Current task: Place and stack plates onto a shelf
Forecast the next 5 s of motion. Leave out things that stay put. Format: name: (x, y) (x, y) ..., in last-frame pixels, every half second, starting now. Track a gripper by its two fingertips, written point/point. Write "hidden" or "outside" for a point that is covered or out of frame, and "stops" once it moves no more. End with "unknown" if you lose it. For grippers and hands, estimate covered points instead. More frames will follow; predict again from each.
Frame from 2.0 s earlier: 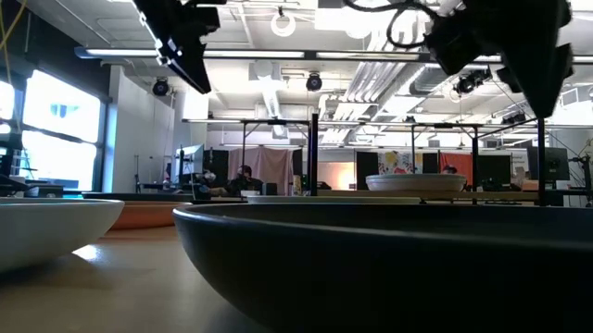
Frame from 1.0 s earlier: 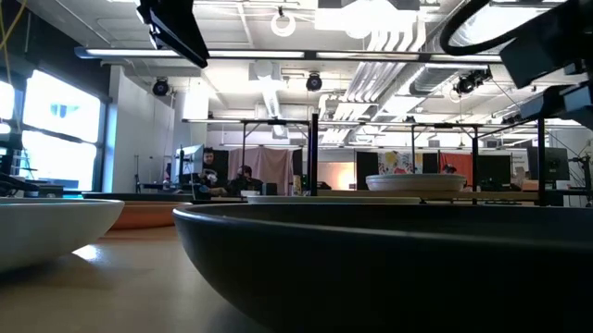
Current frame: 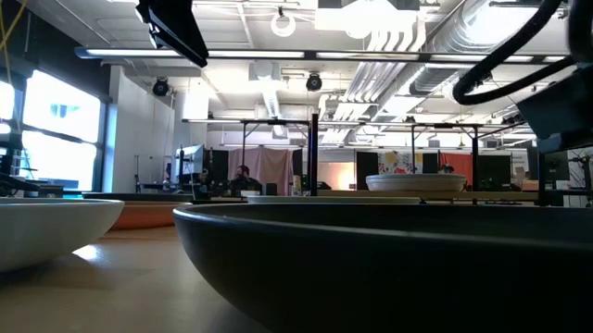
peach plate: hidden hidden hidden hidden (433, 124) (425, 139) (418, 154) (415, 161) stops
robot's left gripper: (207, 66)/(208, 59) (207, 66)/(208, 59) (210, 65)/(211, 58) (211, 66)/(214, 61) (212, 70)/(216, 70) (208, 82)/(213, 83) (205, 86)/(210, 87) stops
robot's right gripper: outside outside outside (561, 99)/(561, 99) (481, 108)/(481, 108) (460, 122)/(460, 122) (458, 144)/(458, 144) (457, 152)/(457, 152) stops

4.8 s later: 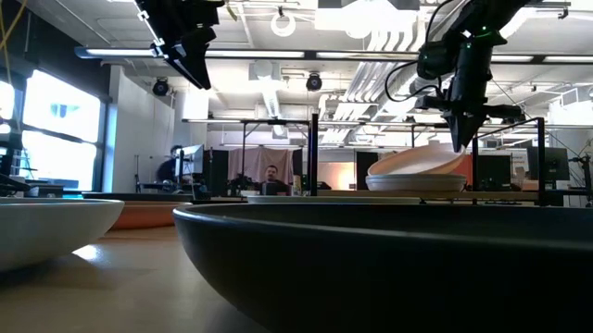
peach plate: (417, 162) (420, 163) (419, 167) (418, 171) (417, 174) stops
robot's left gripper: (203, 88)/(209, 89) (203, 88)/(209, 89) (203, 88)/(209, 89) (203, 88)/(209, 89) (203, 88)/(209, 89) (204, 87)/(209, 89) (207, 86)/(212, 87) (210, 83)/(216, 85) (194, 98)/(200, 95) (128, 122)/(128, 118) (56, 149)/(40, 146)
robot's right gripper: (458, 152)/(458, 152) (461, 153)/(461, 153) (456, 152)/(456, 152) (451, 151)/(463, 153) (437, 141)/(447, 146) (436, 143)/(446, 147) (441, 155)/(452, 157) (442, 163)/(453, 165) (438, 159)/(448, 162) (435, 150)/(446, 154) (435, 143)/(448, 148)

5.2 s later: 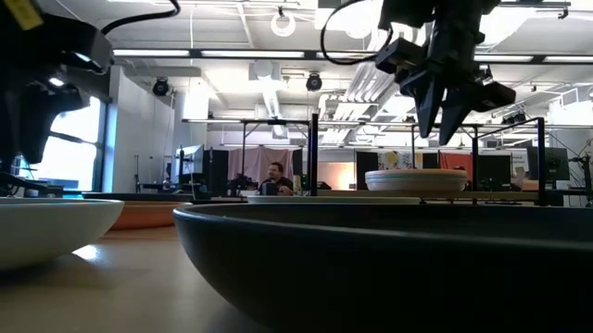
terracotta plate: (116, 215) (116, 215) (116, 215) (109, 202) (102, 190) (109, 169) (136, 136) (163, 102) (188, 82) (208, 92) (229, 101)
robot's left gripper: (36, 162)/(12, 159) (16, 192)/outside (24, 209)/outside (17, 216)/outside (5, 215)/(4, 215) (32, 120)/(32, 120) (78, 34)/(78, 34) (102, 67)/(102, 67) (125, 76)/(125, 76) (146, 92)/(146, 92) (174, 106)/(174, 106)
robot's right gripper: (426, 140)/(440, 145) (414, 133)/(428, 140) (414, 133)/(427, 140) (413, 134)/(427, 140) (411, 132)/(424, 139) (356, 95)/(367, 107) (300, 25)/(306, 42) outside (306, 24)/(313, 34) (282, 70)/(291, 80) (284, 82)/(293, 91)

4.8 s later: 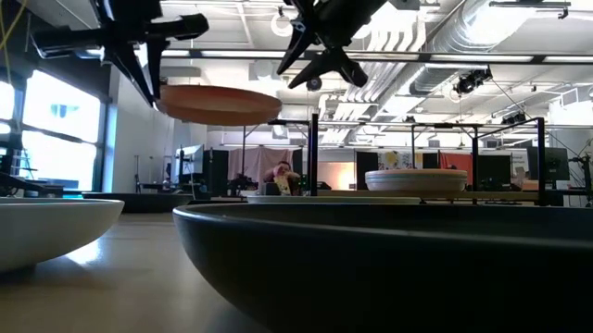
terracotta plate: (219, 105) (244, 95) (244, 92) (243, 91) (257, 85) (298, 77) (342, 89) (381, 114) (407, 134) (413, 149) (418, 163)
robot's left gripper: (159, 105)/(159, 105) (187, 100)/(187, 100) (192, 98)/(189, 99) (194, 97)/(182, 102) (202, 93)/(187, 100) (230, 51)/(224, 59) (232, 27)/(234, 37) (224, 44)/(229, 53) (218, 52)/(224, 60) (219, 56)/(224, 64) (219, 58)/(224, 65)
robot's right gripper: (279, 77)/(288, 87) (288, 86)/(298, 95) (294, 91)/(295, 92) (295, 92)/(295, 92) (311, 95)/(311, 95) (341, 75)/(341, 75) (383, 89)/(383, 89) (417, 94)/(417, 94) (441, 136)/(441, 136) (449, 144)/(449, 144) (447, 143)/(452, 145)

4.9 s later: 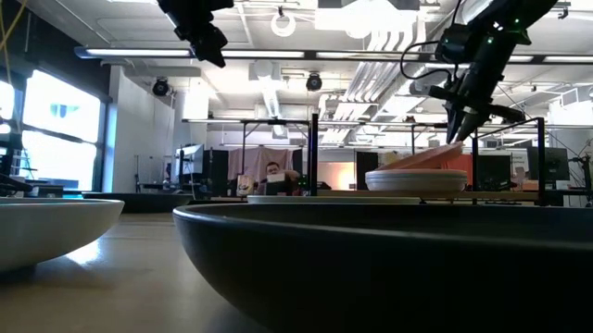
peach plate: (416, 178) (416, 178) (416, 178) (416, 178) (416, 178) (424, 179) (426, 179) stops
terracotta plate: (418, 161) (417, 170) (416, 173) (416, 173) (417, 174) (424, 175) (426, 175) stops
light grey plate: (416, 181) (416, 181) (416, 181) (416, 181) (416, 181) (424, 181) (426, 181) stops
cream plate: (416, 185) (416, 185) (416, 185) (416, 185) (416, 185) (424, 185) (426, 185) stops
robot's right gripper: (448, 143)/(453, 145) (441, 141)/(446, 143) (405, 121)/(410, 125) (373, 145)/(378, 149) (374, 167)/(379, 170) (391, 176)/(397, 178) (383, 159)/(388, 161) (363, 140)/(367, 143) (358, 133)/(362, 136) (363, 162)/(368, 164) (372, 168)/(377, 169)

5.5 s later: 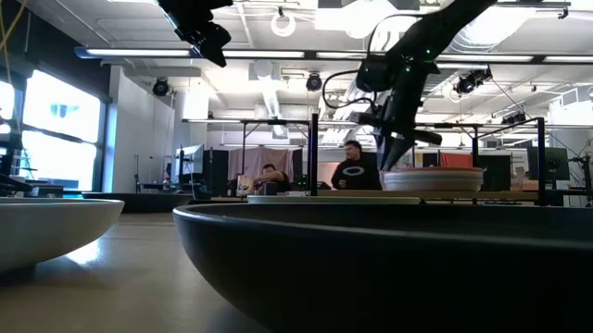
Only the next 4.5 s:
peach plate: (432, 179) (447, 179) (459, 179) stops
terracotta plate: (432, 175) (447, 175) (459, 175) stops
black plate: (138, 203) (138, 203) (138, 203) (138, 203) (138, 203) (138, 203) (138, 203) (138, 203) (132, 199) (147, 179)
light grey plate: (432, 181) (447, 181) (459, 181) stops
cream plate: (432, 185) (447, 185) (459, 185) stops
robot's left gripper: (218, 58)/(224, 65) (218, 58)/(224, 65) (218, 58)/(225, 65) (216, 60)/(223, 66) (185, 102)/(193, 106) (151, 152)/(160, 157) (143, 178)/(152, 183) (136, 197)/(143, 203) (137, 203)/(139, 205) (151, 181)/(151, 181)
robot's right gripper: (381, 171)/(386, 172) (397, 174)/(402, 175) (413, 176)/(418, 176) (395, 156)/(400, 156) (361, 75)/(365, 76) (365, 50)/(368, 52) (368, 55)/(371, 56) (368, 55)/(371, 57) (368, 55)/(371, 57) (374, 58)/(377, 60)

